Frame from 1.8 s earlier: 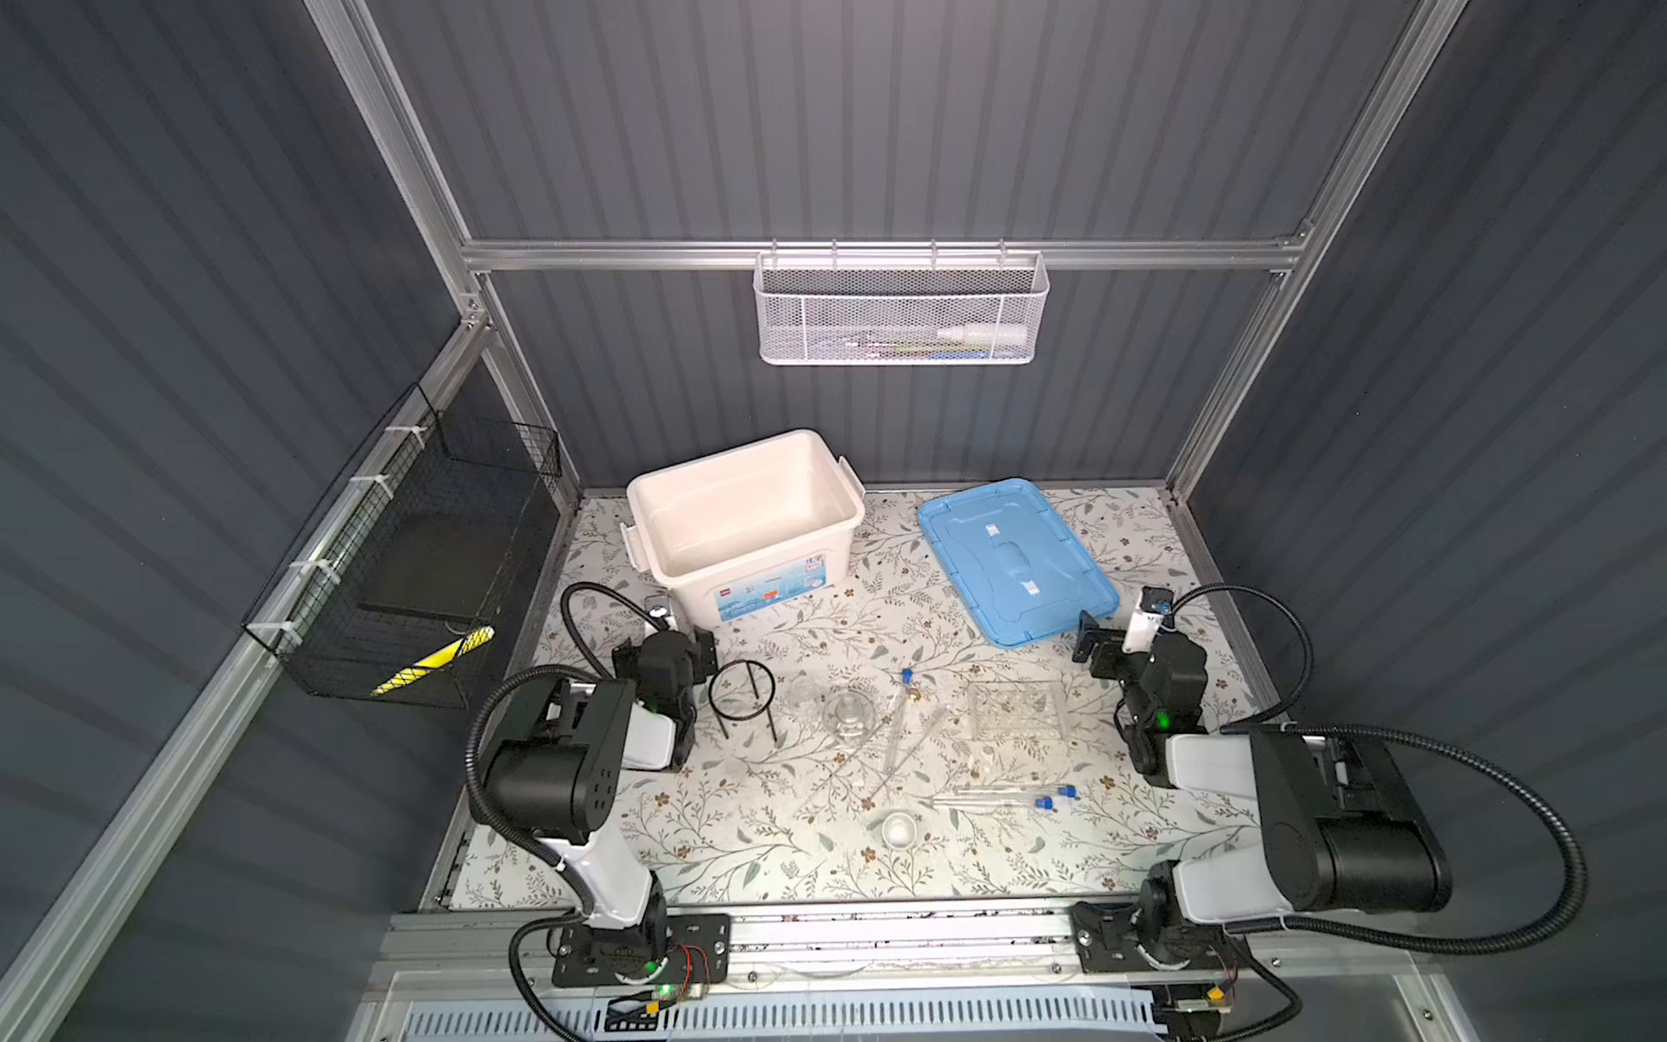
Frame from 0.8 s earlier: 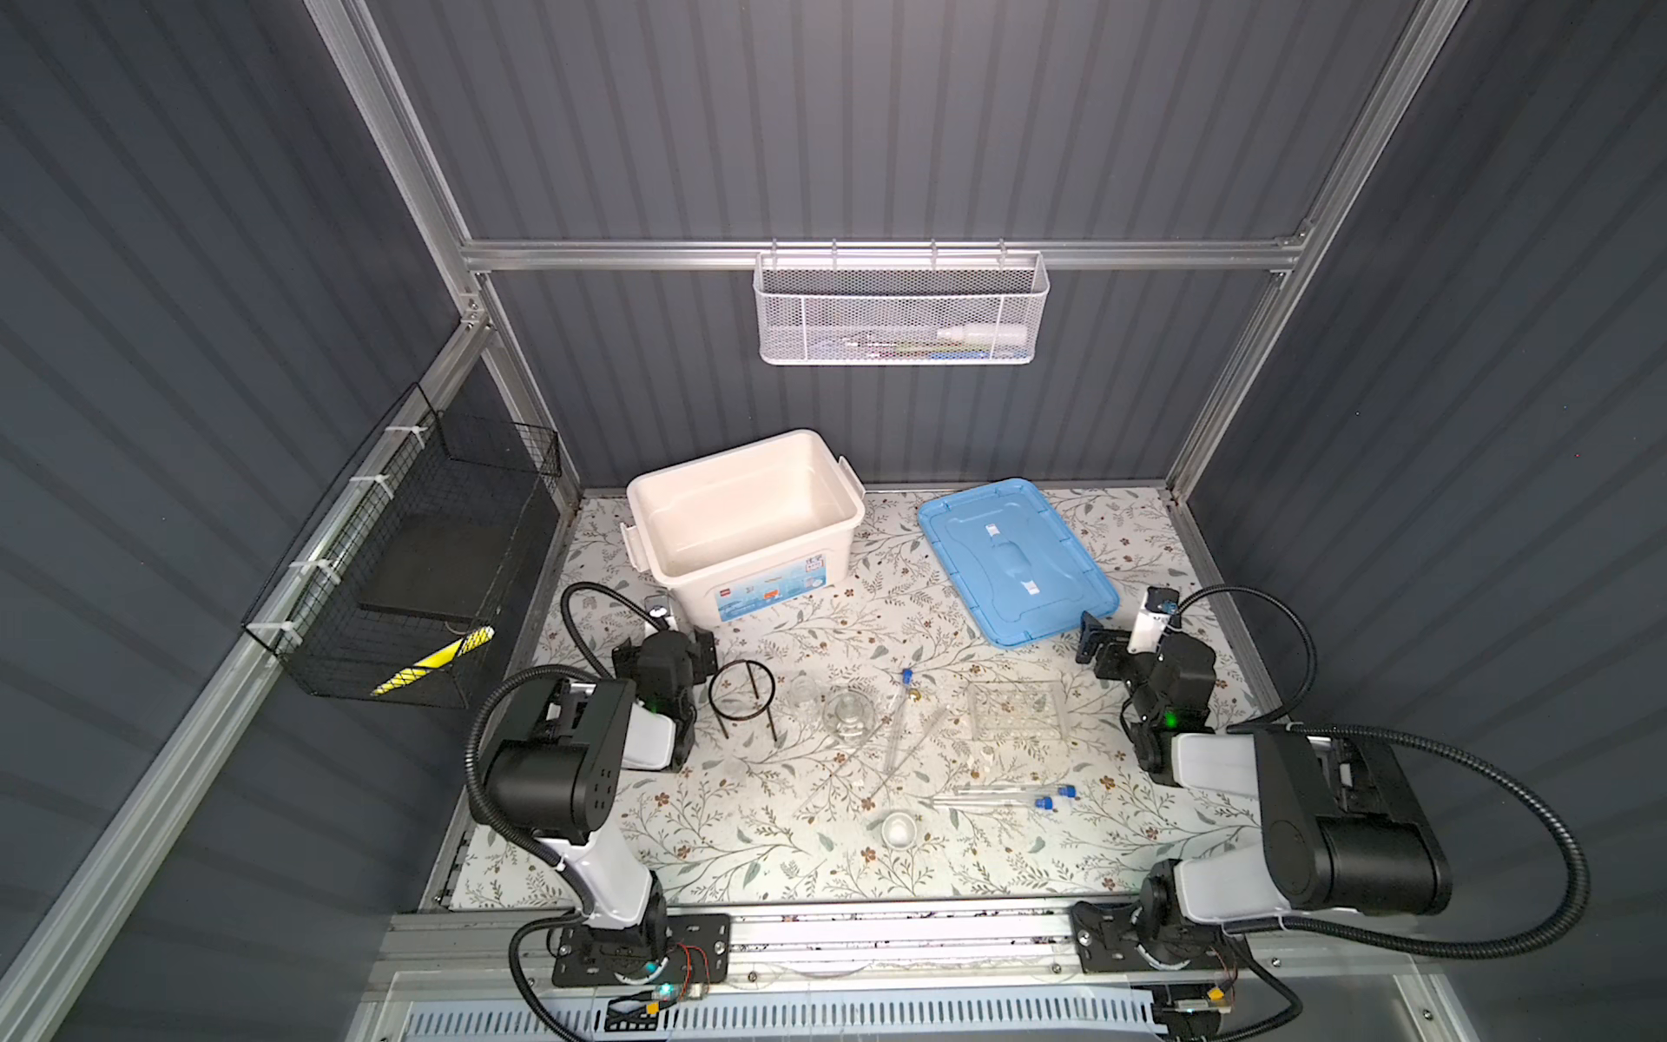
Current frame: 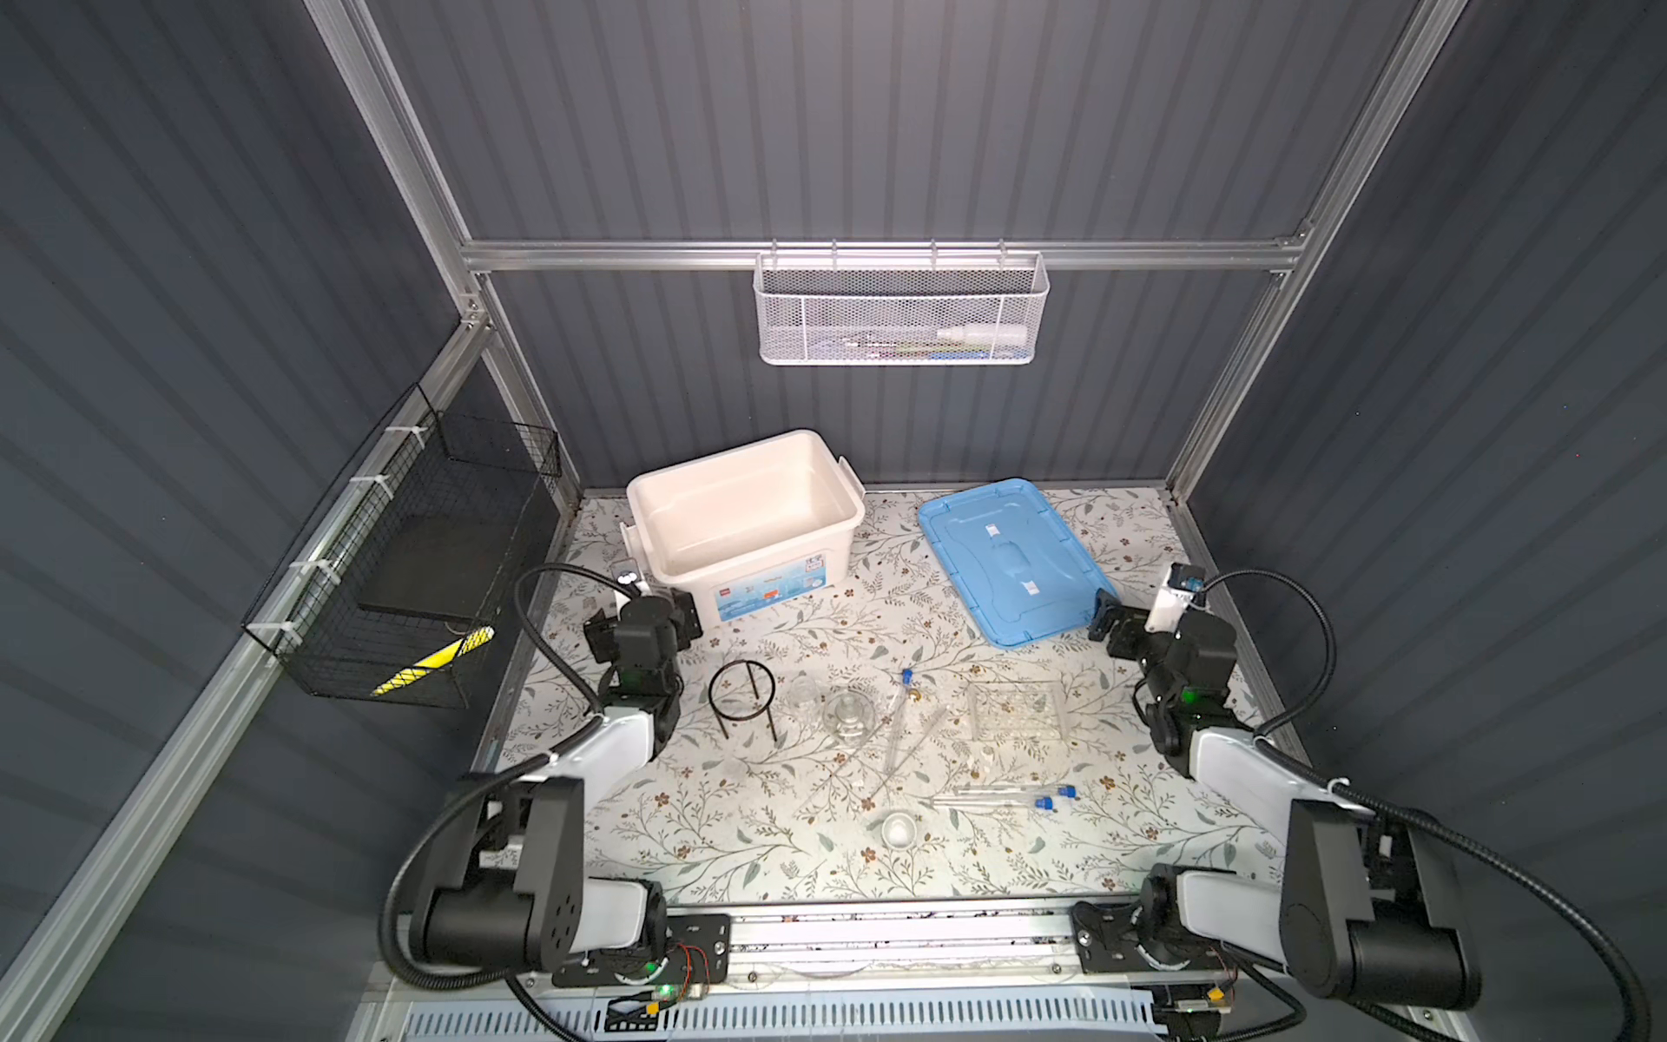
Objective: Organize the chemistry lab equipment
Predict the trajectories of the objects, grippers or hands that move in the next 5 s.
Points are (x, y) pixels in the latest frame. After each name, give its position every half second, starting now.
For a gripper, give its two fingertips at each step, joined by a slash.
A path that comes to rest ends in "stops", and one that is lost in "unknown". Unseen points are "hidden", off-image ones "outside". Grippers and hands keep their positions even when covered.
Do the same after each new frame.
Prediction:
left gripper: (596, 620)/(688, 597) (576, 649)/(675, 610) (671, 673)/(758, 656) (732, 689)/(815, 692) (763, 693)/(839, 714) (785, 690)/(847, 733) (823, 694)/(877, 746) (881, 708)/(937, 750) (909, 703)/(960, 736) (909, 695)/(954, 722) (899, 702)/(943, 724)
right gripper: (1102, 597)/(1170, 615) (1078, 591)/(1141, 607) (1036, 588)/(1070, 616) (1007, 589)/(1029, 625) (995, 599)/(1016, 636) (997, 606)/(1016, 642) (1000, 609)/(1018, 645) (1006, 611)/(1023, 649) stops

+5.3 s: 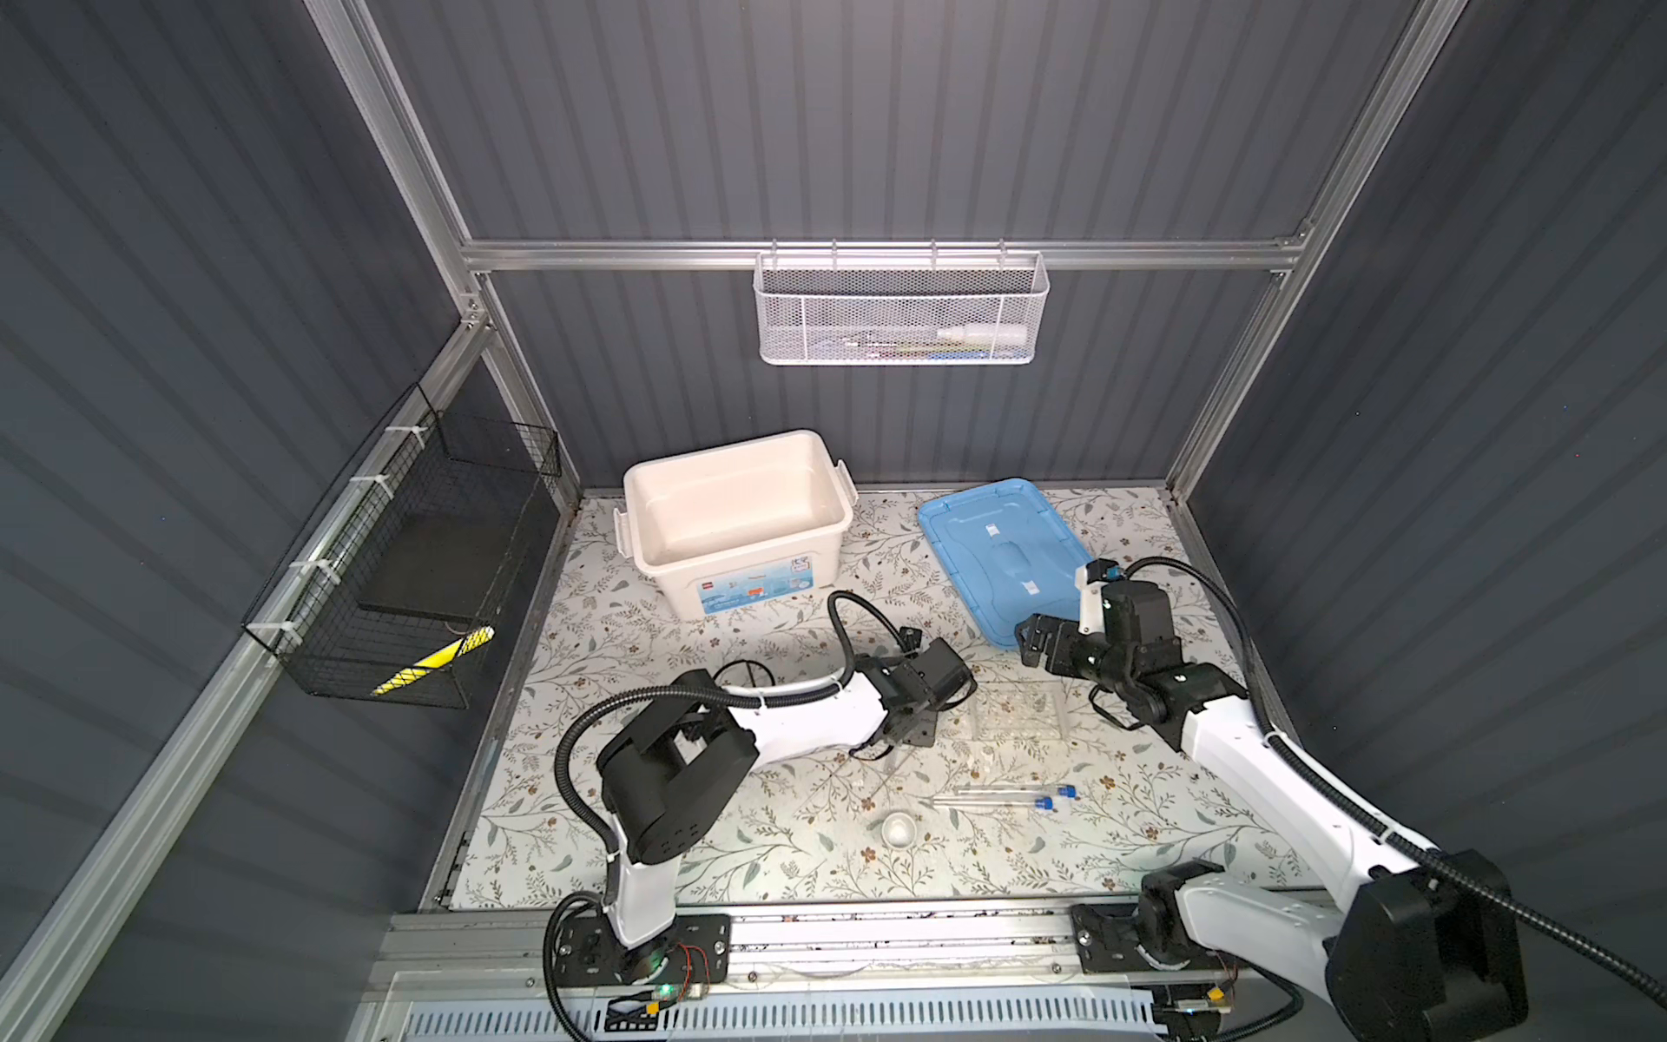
left gripper: (891, 709)/(933, 727) (891, 715)/(922, 727) (895, 718)/(913, 725) (904, 712)/(919, 718) (914, 703)/(928, 710) (923, 694)/(936, 702) (929, 689)/(941, 697) stops
right gripper: (1016, 623)/(1029, 662) (1018, 623)/(1029, 664) (1018, 625)/(1029, 664) (1011, 629)/(1026, 667) (1002, 634)/(1022, 670) (993, 638)/(1016, 672) (982, 637)/(1003, 669) (970, 636)/(990, 666) stops

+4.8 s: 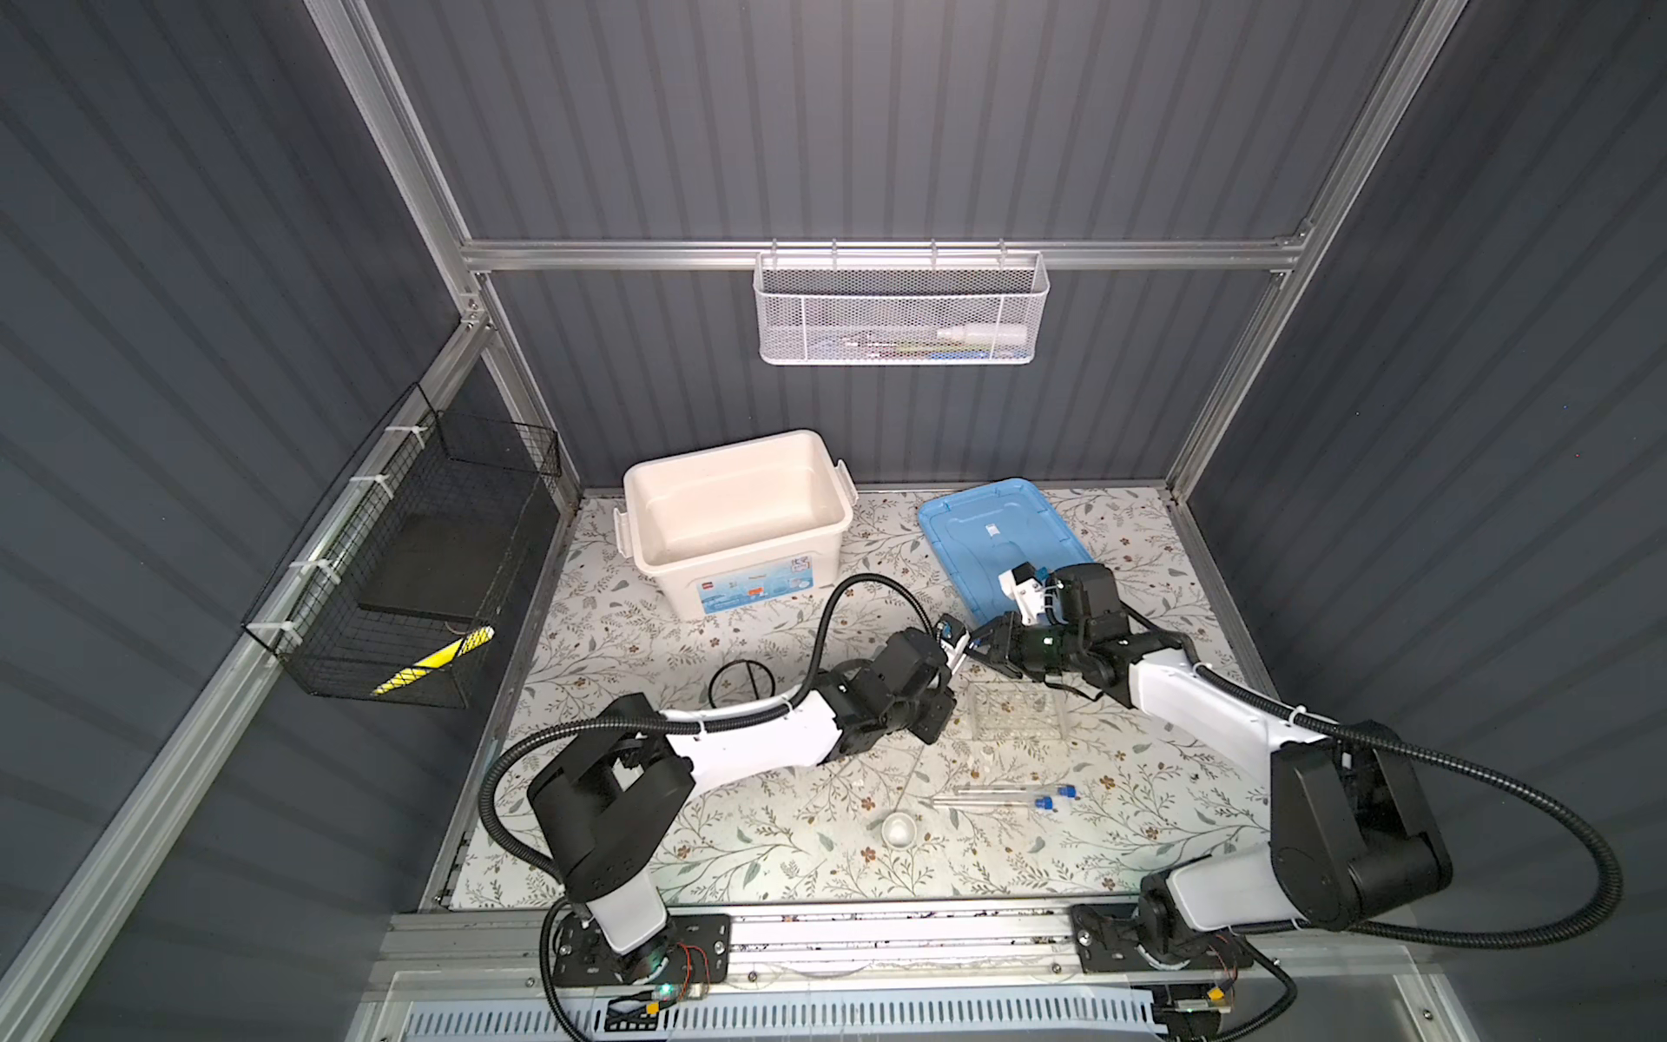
blue-capped test tube: (956, 662) hidden hidden hidden hidden hidden hidden hidden (1000, 685) stops
left gripper: (938, 680)/(948, 688) (929, 678)/(947, 694) (920, 676)/(946, 700) (912, 675)/(946, 706) (912, 675)/(946, 706) (912, 675)/(946, 706) (912, 675)/(946, 706) (913, 676)/(947, 708) (920, 685)/(953, 719) (922, 693)/(956, 727) (938, 714)/(972, 750)
right gripper: (966, 643)/(977, 656) (979, 645)/(989, 657) (991, 647)/(1001, 658) (1003, 649)/(1013, 659) (997, 656)/(1007, 666) (991, 663)/(1002, 673) (985, 669)/(998, 679) (986, 678)/(999, 685) (992, 680)/(1005, 685) (985, 656)/(1005, 696) (1005, 636)/(1018, 680)

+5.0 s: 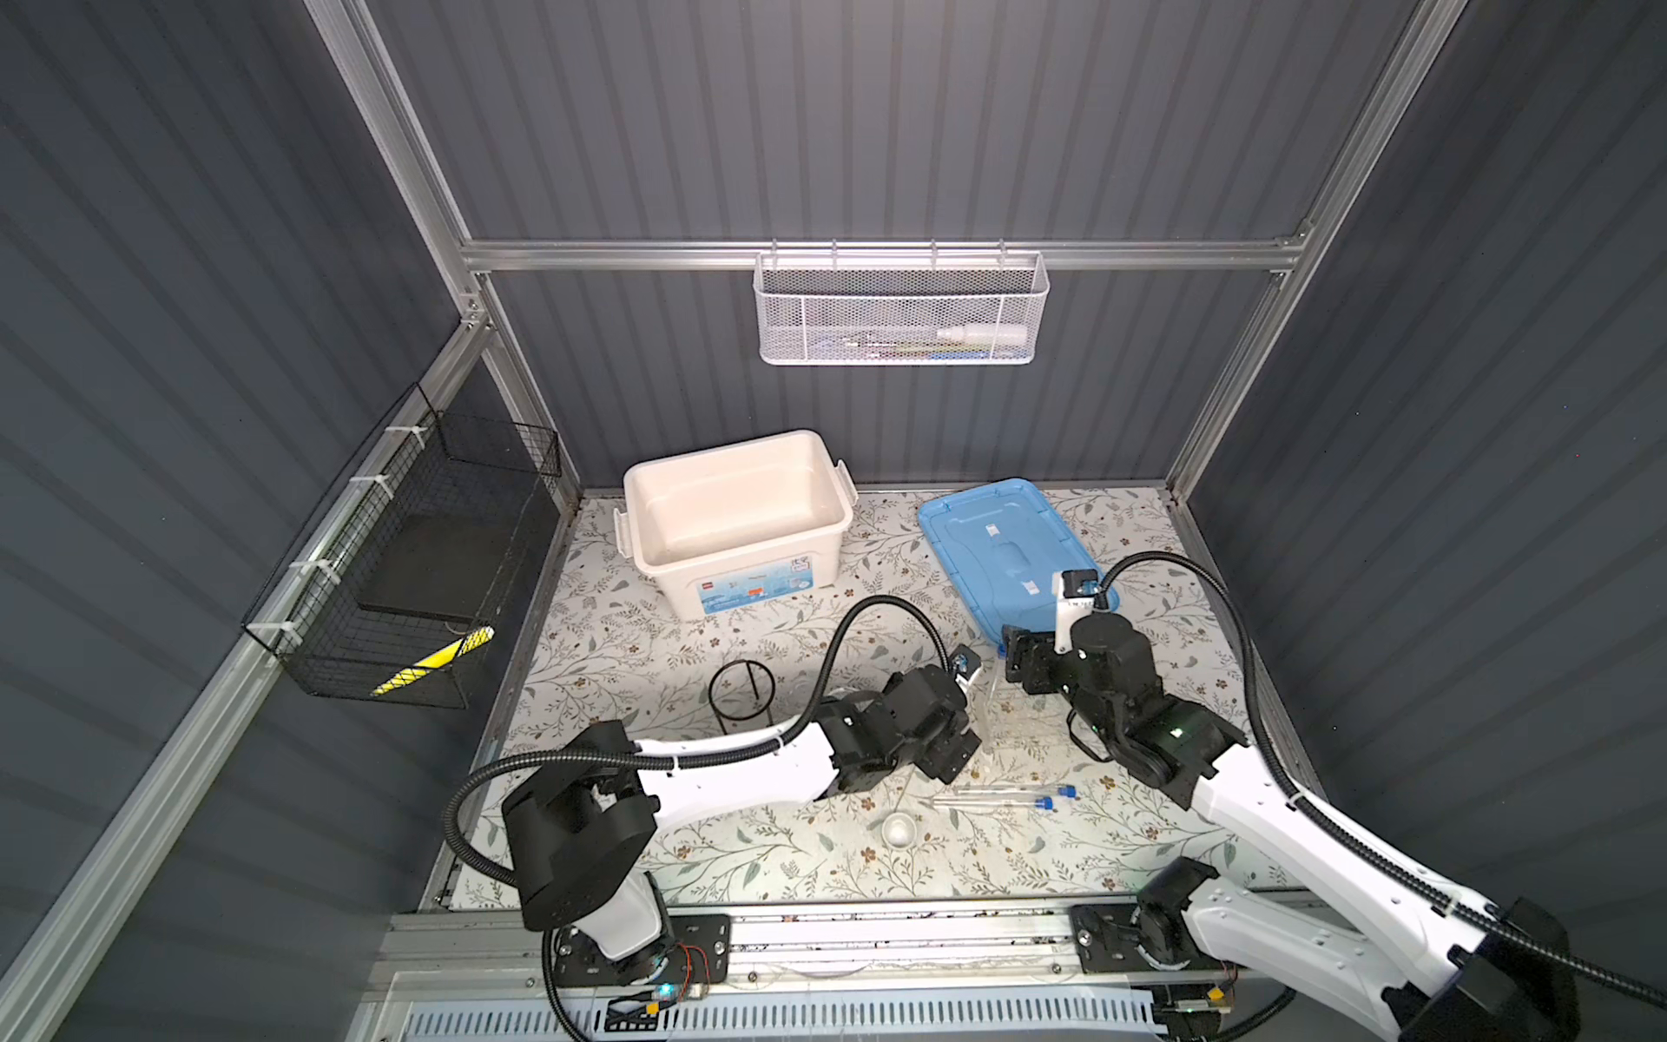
left gripper: (938, 714)/(972, 750) (961, 750)/(982, 792) (966, 760)/(983, 800) (971, 769)/(984, 808) (978, 779)/(989, 818) (979, 786)/(990, 825) (981, 793)/(990, 826) (984, 799)/(990, 822) (989, 798)/(994, 814) stops
right gripper: (1005, 636)/(1018, 680) (1045, 615)/(1052, 662) (1046, 621)/(1053, 666) (1047, 627)/(1055, 671) stops

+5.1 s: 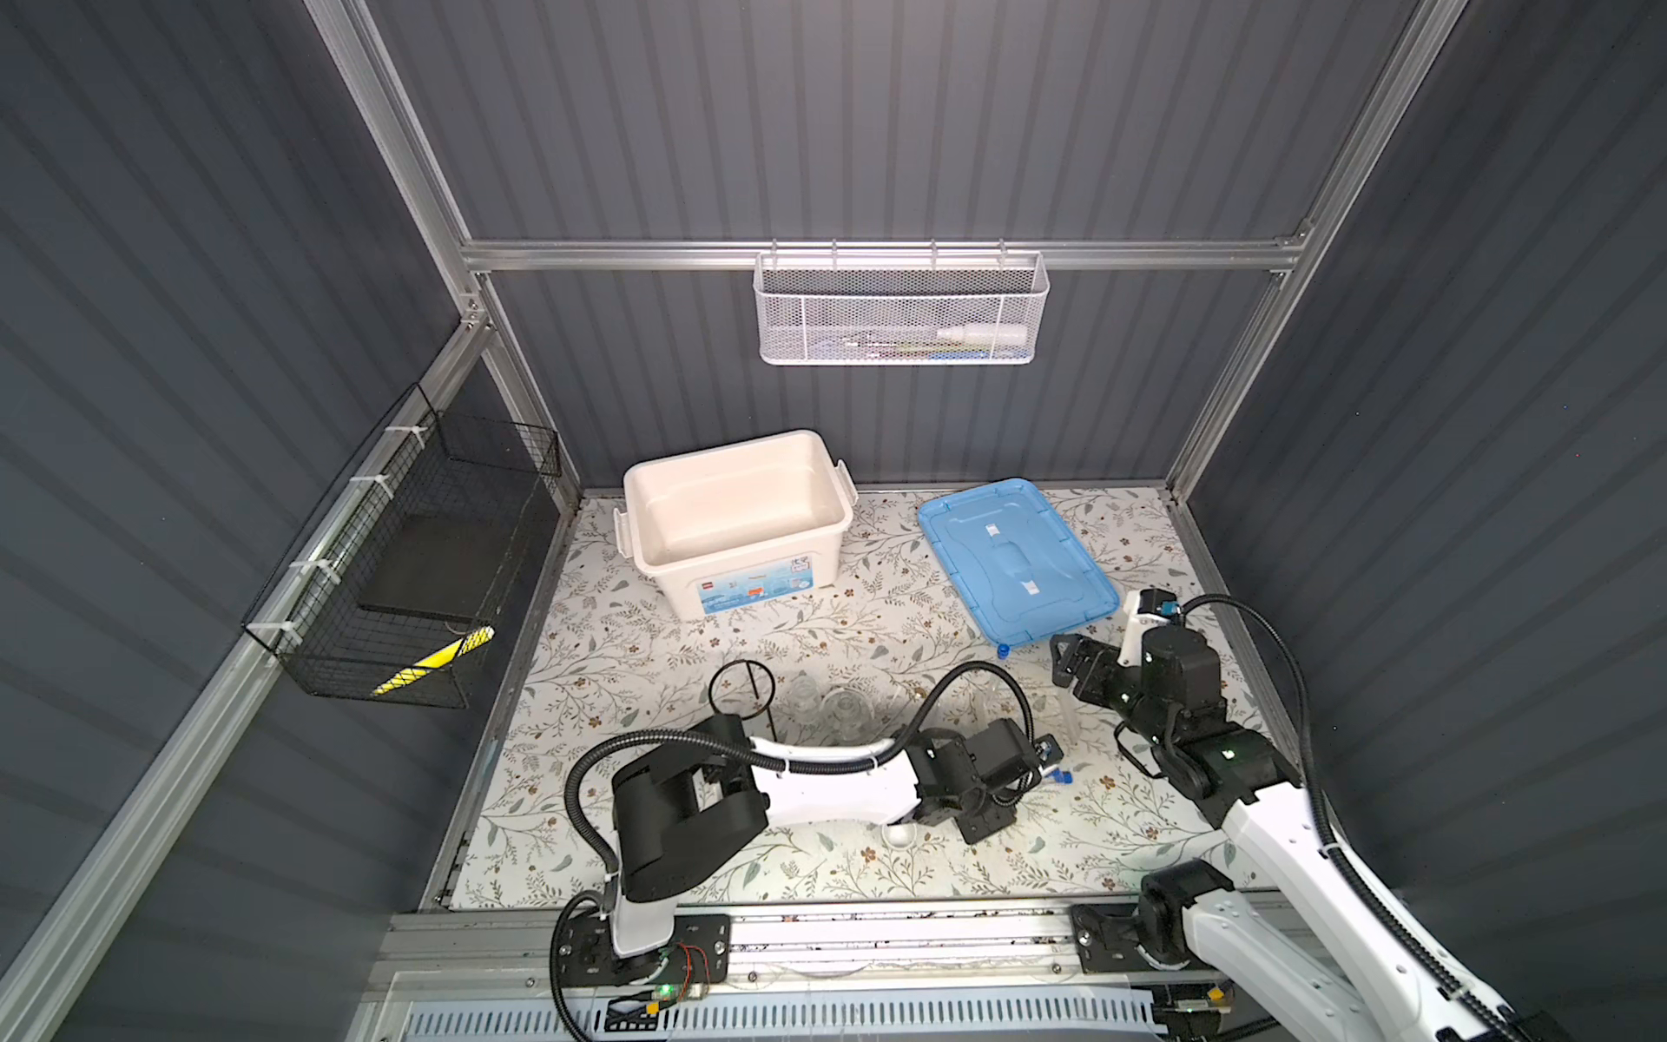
blue-capped test tube: (1008, 789) hidden hidden (1020, 735) (1024, 729) (1026, 727) (1029, 727) (1051, 712) (1099, 683) hidden hidden
left gripper: (995, 789)/(1000, 802) (1003, 775)/(1009, 788) (1003, 758)/(1011, 771) (1003, 744)/(1011, 754) (1003, 739)/(1011, 750) (1003, 737)/(1011, 748) (998, 733)/(1015, 752) (961, 707)/(1017, 752) (919, 683)/(1002, 748) stops
right gripper: (1052, 638)/(1060, 683) (1065, 654)/(1078, 694) (1059, 674)/(1082, 708) (1044, 688)/(1075, 723) (1037, 691)/(1064, 726) (1037, 695)/(1061, 722) (1041, 700)/(1053, 715) (1052, 690)/(1063, 701) (1088, 657)/(1098, 670) (1072, 662)/(1082, 672) (1052, 663)/(1062, 674)

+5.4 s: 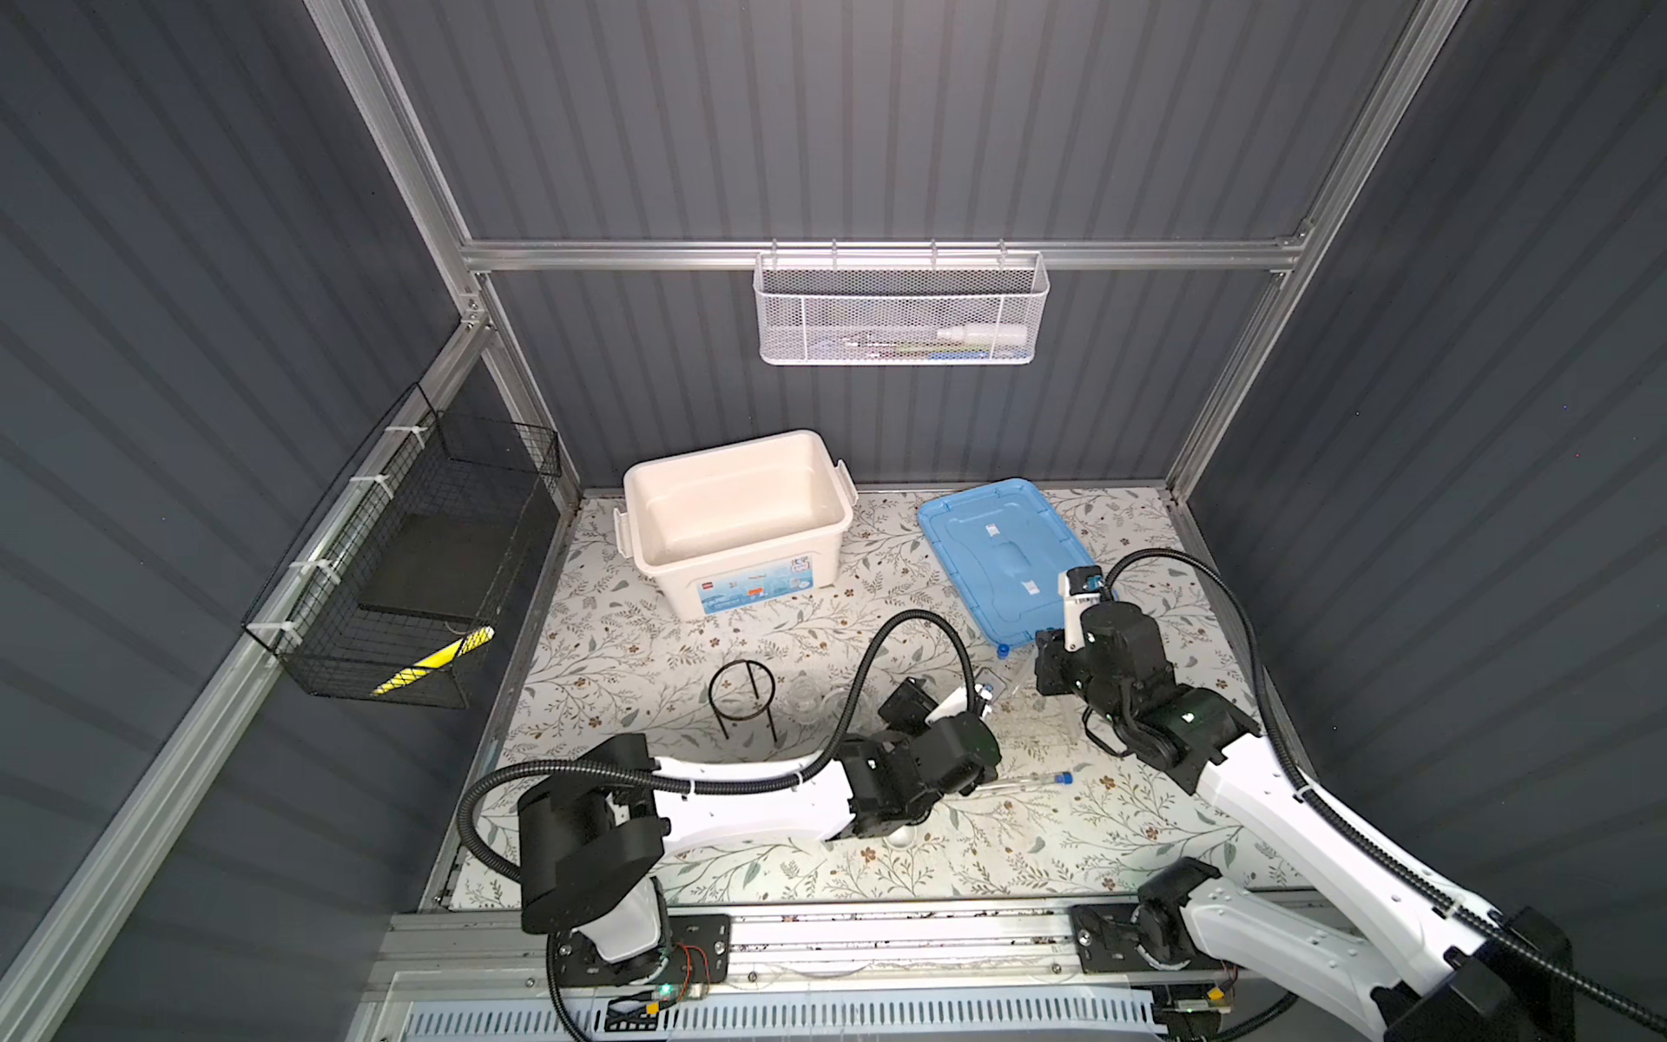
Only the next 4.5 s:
left gripper: (909, 688)/(992, 758) (910, 688)/(993, 759) (911, 688)/(995, 760) (912, 688)/(995, 761) (916, 692)/(996, 766) (927, 709)/(998, 787) (974, 753)/(1003, 813) (998, 774)/(1011, 815) (1006, 780)/(1013, 812) (1008, 786)/(1013, 806)
right gripper: (1037, 664)/(1047, 675) (1033, 670)/(1045, 679) (1030, 675)/(1043, 683) (1028, 676)/(1041, 688) (1029, 666)/(1043, 693) (1039, 651)/(1055, 698) (1047, 651)/(1058, 698) (1078, 656)/(1081, 701) stops

